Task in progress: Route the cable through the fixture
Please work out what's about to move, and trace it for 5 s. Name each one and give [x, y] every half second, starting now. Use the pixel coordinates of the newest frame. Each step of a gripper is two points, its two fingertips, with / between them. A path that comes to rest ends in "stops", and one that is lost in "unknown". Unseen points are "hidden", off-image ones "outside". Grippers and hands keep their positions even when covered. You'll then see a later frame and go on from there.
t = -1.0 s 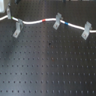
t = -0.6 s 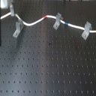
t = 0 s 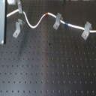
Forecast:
white cable with colored bands: [43, 16] [43, 16] [43, 16] [43, 16] [42, 18] [45, 17] [46, 16] [45, 16] [43, 17] [43, 18] [43, 19]
robot gripper: [21, 13]/[22, 12] [20, 16]/[22, 15] [21, 17]/[23, 16] [22, 18]/[24, 17] [19, 18]/[21, 17] [17, 18]/[19, 17] [14, 15]/[16, 15] [14, 14]/[16, 13] [19, 13]/[21, 12] [17, 16]/[19, 15] [15, 18]/[18, 17]

